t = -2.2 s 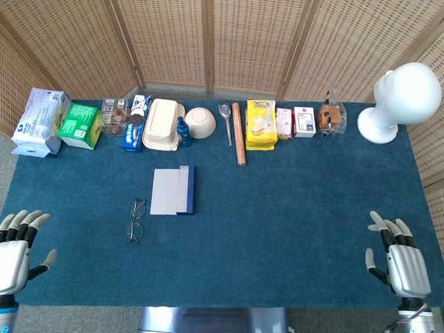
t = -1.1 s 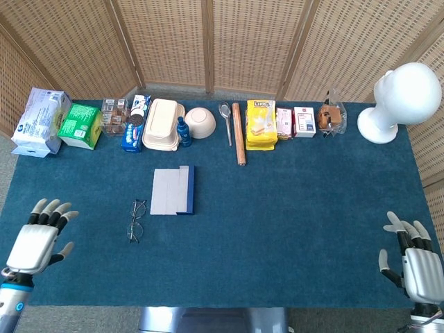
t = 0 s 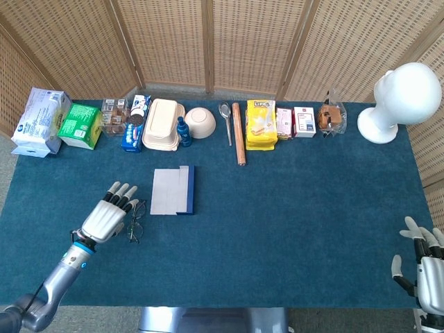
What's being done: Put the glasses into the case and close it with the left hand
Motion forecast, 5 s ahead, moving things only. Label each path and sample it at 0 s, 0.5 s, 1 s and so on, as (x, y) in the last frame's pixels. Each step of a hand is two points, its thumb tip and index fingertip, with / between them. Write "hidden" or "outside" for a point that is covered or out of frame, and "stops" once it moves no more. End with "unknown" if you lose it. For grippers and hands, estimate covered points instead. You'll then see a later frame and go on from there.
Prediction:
thin-framed glasses: (137, 221) (144, 222) (148, 223) (149, 223) (151, 221) (151, 221) (151, 212) (154, 196) (169, 192) (173, 192) (173, 192)
left robot hand: (123, 225)/(137, 201) (142, 225)/(156, 203) (145, 227)/(156, 206) (146, 226)/(151, 208) (148, 222)/(153, 209) (148, 222)/(153, 212) (148, 212)/(153, 202) (152, 196)/(159, 185) (167, 191)/(175, 181) (169, 193)/(184, 173) (162, 192)/(181, 163)
right robot hand: (397, 256)/(400, 232) (400, 258)/(404, 234) (402, 258)/(407, 235) (404, 259)/(409, 235) (408, 261)/(413, 238) (409, 263)/(416, 239) (409, 263)/(417, 240) stops

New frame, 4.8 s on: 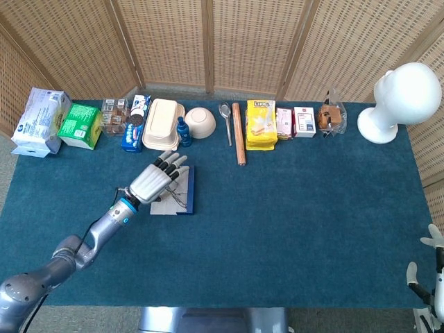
thin-framed glasses: (173, 192) (175, 191) (178, 190) (183, 191) (184, 192) (185, 192) (185, 192) (185, 192) (184, 192) (176, 199) (166, 211)
blue folding glasses case: (172, 191) (172, 191) (172, 191) (172, 191) (172, 191) (172, 191) (172, 191) (172, 191) (172, 191) (166, 200) (161, 221)
left robot hand: (167, 194)/(188, 168) (162, 189)/(181, 160) (171, 185)/(191, 157) (181, 182)/(204, 155) (184, 182)/(211, 155) (182, 185)/(207, 158) (179, 192)/(202, 166) (187, 202)/(205, 180) (193, 203)/(209, 183) (182, 205)/(196, 187) (156, 216)/(172, 195)
right robot hand: (412, 263)/(420, 239) (413, 264)/(422, 241) (420, 268)/(429, 244) (426, 273)/(437, 249) (430, 275)/(442, 252) (425, 273)/(436, 249) (419, 271)/(430, 247) (422, 273)/(432, 248) (426, 274)/(438, 250) (424, 273)/(436, 249) (419, 270)/(429, 246)

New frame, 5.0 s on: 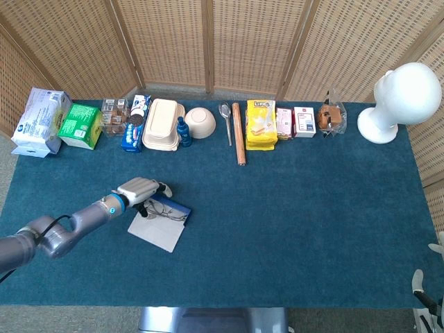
thin-framed glasses: (165, 212) (162, 219) (165, 222) (168, 234) (166, 237) (165, 238) (157, 247) (147, 256) (145, 263) (142, 269) (141, 271)
blue folding glasses case: (160, 222) (160, 230) (162, 234) (165, 246) (165, 248) (163, 250) (154, 260) (147, 268) (143, 275) (140, 282) (139, 283)
left robot hand: (154, 216)/(170, 196) (148, 225)/(165, 198) (164, 230)/(182, 201) (164, 244)/(184, 215) (169, 246)/(190, 215) (182, 252)/(204, 221) (169, 262)/(192, 230) (155, 269)/(178, 236) (153, 277)/(176, 243) (149, 283)/(172, 248) (148, 285)/(171, 249)
right robot hand: (418, 270)/(429, 246) (418, 271)/(428, 246) (426, 277)/(437, 252) (427, 278)/(438, 253) (428, 280)/(439, 254) (431, 281)/(443, 255) (429, 281)/(440, 254) (428, 281)/(438, 254) (428, 281)/(438, 254) stops

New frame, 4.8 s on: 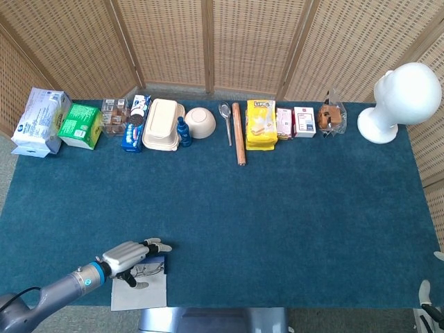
left robot hand: (148, 285)/(171, 249) (147, 284)/(170, 248) (137, 267)/(156, 228) (115, 285)/(129, 246) (94, 307)/(109, 271) (88, 317)/(105, 283) (94, 317)/(112, 285) (101, 316)/(117, 287) (110, 315)/(125, 289) (123, 310)/(137, 289) (128, 306)/(140, 287)
right robot hand: (425, 281)/(434, 253) (426, 281)/(435, 253) (419, 276)/(427, 248) (382, 258)/(384, 230) (348, 244)/(345, 216) (339, 243)/(334, 214) (348, 244)/(343, 214) (355, 249)/(350, 218) (363, 255)/(359, 222) (376, 262)/(373, 228) (384, 265)/(382, 231)

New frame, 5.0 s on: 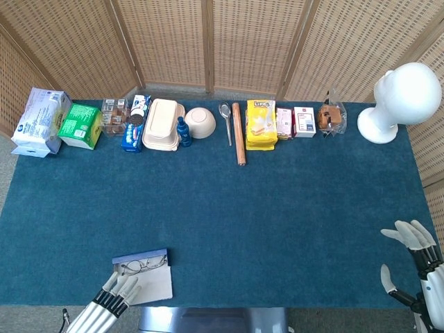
thin-framed glasses: (144, 266) (147, 261) (149, 258) (149, 257) (148, 257) (146, 258) (146, 258) (146, 258) (146, 256) (141, 253) (142, 247)
blue folding glasses case: (143, 278) (146, 270) (148, 264) (147, 262) (146, 261) (144, 261) (143, 263) (143, 261) (142, 260) (138, 254) (140, 246)
left robot hand: (128, 306)/(140, 287) (131, 296)/(142, 277) (133, 287)/(143, 271) (133, 284)/(141, 272) (128, 284)/(135, 273) (123, 284)/(129, 270) (125, 283)/(128, 269) (128, 280)/(129, 268) (126, 279)/(129, 267) (119, 271)/(119, 258) (122, 257)/(121, 244)
right robot hand: (384, 265)/(382, 231) (397, 269)/(396, 234) (408, 273)/(408, 238) (413, 274)/(415, 239) (414, 274)/(416, 239) (414, 273)/(416, 239) (417, 274)/(419, 239) (420, 275)/(421, 240) (419, 275)/(421, 240) (419, 275)/(421, 240) (424, 275)/(426, 241)

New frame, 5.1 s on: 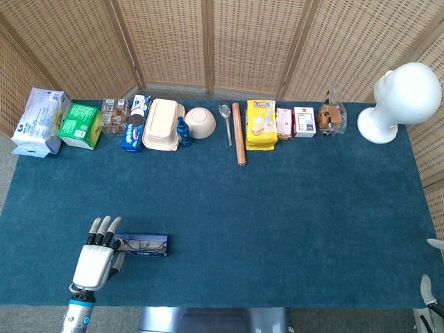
blue folding glasses case: (140, 244) (141, 241) (142, 238) (141, 238) (141, 238) (140, 237) (139, 237) (139, 237) (139, 237) (140, 236) (142, 228)
left robot hand: (123, 254)/(121, 241) (125, 246)/(124, 236) (127, 239)/(126, 231) (124, 237)/(124, 210) (123, 229)/(122, 197) (121, 226)/(124, 197) (126, 223)/(127, 190) (130, 242)/(137, 207) (129, 256)/(140, 223) (138, 250)/(145, 224) (144, 239)/(150, 215)
right robot hand: (425, 275)/(427, 241) (424, 275)/(426, 240) (424, 274)/(427, 240) (427, 275)/(430, 241) (430, 277)/(432, 242) (429, 277)/(432, 243) (429, 279)/(433, 243) (422, 274)/(426, 240) (421, 274)/(425, 240) (427, 274)/(433, 240) (431, 273)/(438, 240)

